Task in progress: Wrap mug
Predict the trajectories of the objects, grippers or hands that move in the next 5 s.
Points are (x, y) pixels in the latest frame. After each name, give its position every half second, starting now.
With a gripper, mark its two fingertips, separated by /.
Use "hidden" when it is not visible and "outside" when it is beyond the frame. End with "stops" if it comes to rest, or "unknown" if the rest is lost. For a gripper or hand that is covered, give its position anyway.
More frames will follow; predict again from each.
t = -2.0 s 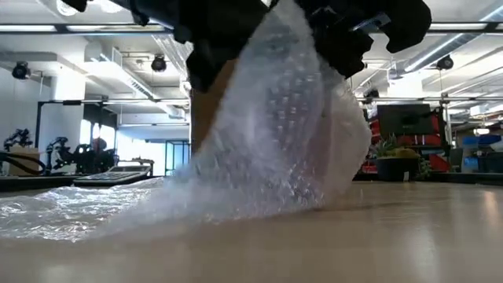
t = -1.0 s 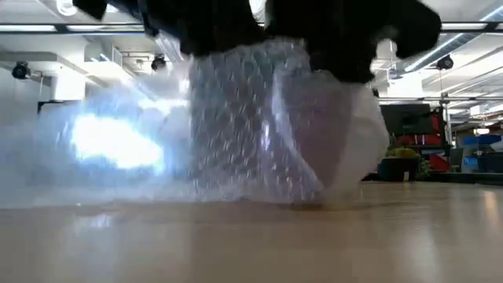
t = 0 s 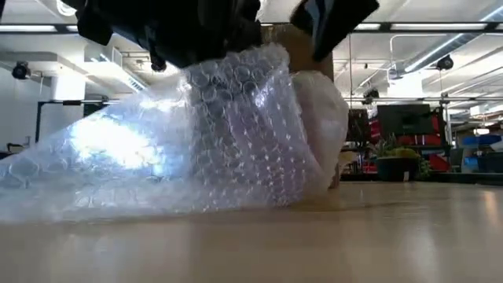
pink mug: (283, 144) (283, 144) (302, 144) (306, 144) (307, 144) (312, 144) (320, 144) (327, 143) (320, 145) (316, 145) (311, 145)
clear bubble wrap sheet: (195, 145) (195, 145) (201, 140) (203, 142) (206, 144) (203, 139) (196, 128) (189, 118) (209, 137) (215, 145) (243, 118)
left gripper: (255, 101)/(238, 107) (255, 101)/(238, 107) (286, 79)/(268, 89) (277, 84)/(260, 92) (264, 95)/(248, 102) (259, 93)/(243, 99) (257, 82)/(241, 89) (256, 71)/(240, 79) (139, 132)/(128, 133) (53, 166)/(43, 166) outside
right gripper: (316, 61)/(292, 24) (300, 78)/(290, 63) (321, 104)/(312, 98) (318, 102)/(309, 95) (311, 98)/(302, 89) (316, 99)/(306, 90) (330, 104)/(319, 96) (343, 109)/(332, 103) (327, 89)/(292, 61) (370, 99)/(323, 56) (379, 123)/(343, 76)

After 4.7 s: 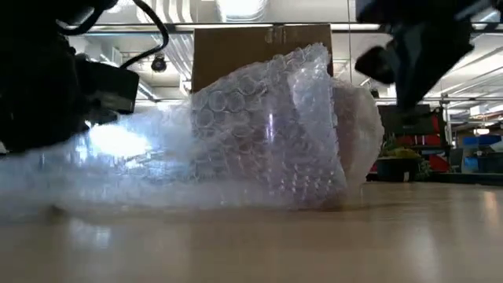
pink mug: (316, 145) (307, 145) stops
clear bubble wrap sheet: (212, 143) (263, 101) (281, 104) (291, 108) (288, 113) (286, 118) (285, 119) (286, 118) (285, 114) (283, 107) (281, 103)
left gripper: (35, 169)/(24, 169) outside outside (300, 67)/(281, 75) (295, 78)/(253, 89) (290, 88)/(225, 103) (289, 94)/(215, 110) (291, 96)/(217, 114) (290, 93)/(217, 111) stops
right gripper: (404, 112)/(358, 68) (363, 130)/(333, 82) (337, 91)/(309, 58) (320, 71)/(295, 47) (318, 80)/(297, 58) (315, 89)/(299, 68) (316, 89)/(299, 63) (318, 81)/(298, 47) (330, 102)/(309, 75) (329, 107)/(315, 92) (328, 108)/(317, 99)

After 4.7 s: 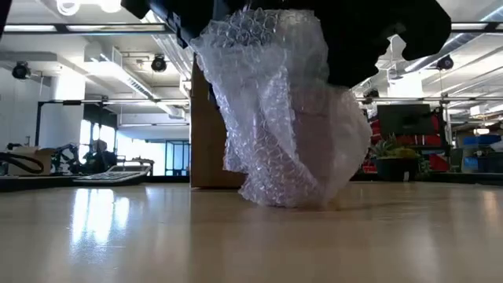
clear bubble wrap sheet: (282, 104) (281, 103) (280, 103) (279, 102) (279, 102) (279, 102) (279, 102) (279, 102) (279, 102) (279, 103) (287, 117)
right gripper: (329, 108)/(317, 99) (328, 108)/(316, 98) (327, 107)/(316, 98) (326, 106)/(316, 97) (325, 105)/(315, 96) (325, 105)/(314, 96) (325, 105)/(314, 96) (325, 105)/(314, 96) (324, 97)/(313, 87) (319, 59)/(304, 43) (314, 90)/(298, 66)

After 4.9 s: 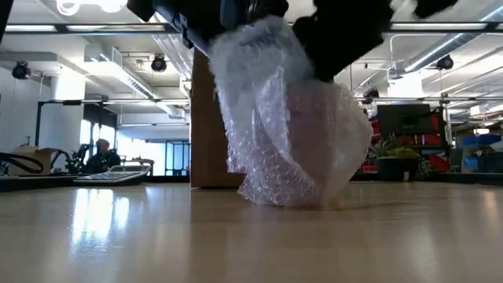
pink mug: (305, 145) (305, 145) (305, 145) (302, 146) (300, 146) (297, 145) (294, 145) (295, 144) (297, 144) (301, 146) (303, 147)
clear bubble wrap sheet: (286, 116) (293, 125) (300, 134) (298, 137) (296, 138) (292, 132) (289, 131) (291, 132) (294, 133) (298, 134) (300, 136)
left gripper: (296, 90)/(223, 108) (293, 89)/(219, 108) (291, 89)/(214, 107) (294, 92)/(216, 111) (298, 95)/(219, 114) (300, 72)/(219, 93) (295, 96)/(216, 113) (274, 74)/(200, 90) (277, 77)/(204, 94) (289, 98)/(215, 115) (290, 102)/(216, 118)
right gripper: (314, 90)/(299, 67) (314, 88)/(297, 61) (313, 85)/(295, 56) (314, 91)/(300, 71) (329, 102)/(314, 90) (324, 101)/(313, 91) (316, 87)/(305, 75) (322, 93)/(311, 83) (327, 100)/(315, 92) (314, 92)/(305, 84) (305, 90)/(297, 79)

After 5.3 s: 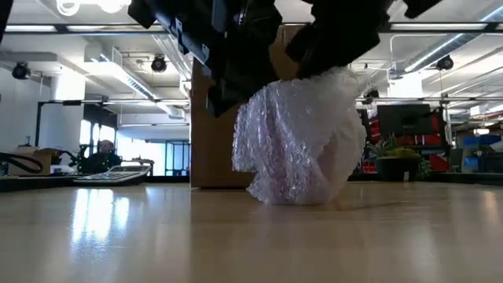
pink mug: (303, 147) (310, 146) (318, 147) (322, 148) (323, 148) (321, 148) (323, 147) (331, 145) (339, 143) (344, 143) (347, 146)
clear bubble wrap sheet: (300, 137) (306, 144) (314, 144) (319, 143) (319, 142) (317, 142) (319, 140) (327, 138) (335, 135) (341, 134) (343, 136)
left gripper: (290, 102)/(216, 118) (290, 87)/(215, 103) (295, 89)/(218, 103) (301, 101)/(222, 112) (303, 99)/(222, 111) (308, 99)/(230, 113) (303, 120)/(238, 125) (295, 128)/(232, 126) (287, 136)/(226, 126) (284, 132)/(222, 122) (287, 116)/(221, 111)
right gripper: (303, 91)/(295, 80) (320, 112)/(311, 104) (330, 99)/(319, 72) (345, 86)/(327, 40) (360, 100)/(331, 63) (349, 99)/(326, 69) (344, 98)/(324, 67) (351, 99)/(319, 68) (358, 100)/(313, 69) (368, 90)/(322, 74) (380, 76)/(344, 89)

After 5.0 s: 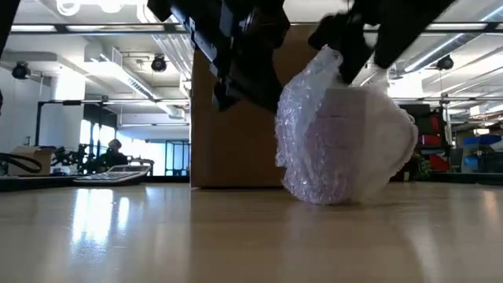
pink mug: (347, 146) (347, 123) hidden hidden hidden hidden hidden hidden hidden hidden hidden
clear bubble wrap sheet: (343, 136) (343, 115) hidden hidden hidden hidden hidden hidden hidden hidden hidden
left gripper: (287, 116)/(221, 111) (248, 103)/(192, 94) (198, 72)/(157, 69) (172, 57)/(135, 64) (164, 79)/(123, 89) (165, 81)/(125, 92) (169, 77)/(129, 89) (174, 74)/(134, 86) (172, 77)/(134, 95) (169, 83)/(134, 111) (166, 94)/(124, 125)
right gripper: (382, 68)/(346, 85) (359, 118)/(332, 101) outside outside (275, 67)/(263, 63) (286, 58)/(273, 54) (300, 47)/(285, 43) (314, 35)/(297, 31) (353, 29)/(347, 44) (365, 51)/(387, 78) (382, 84)/(420, 115)

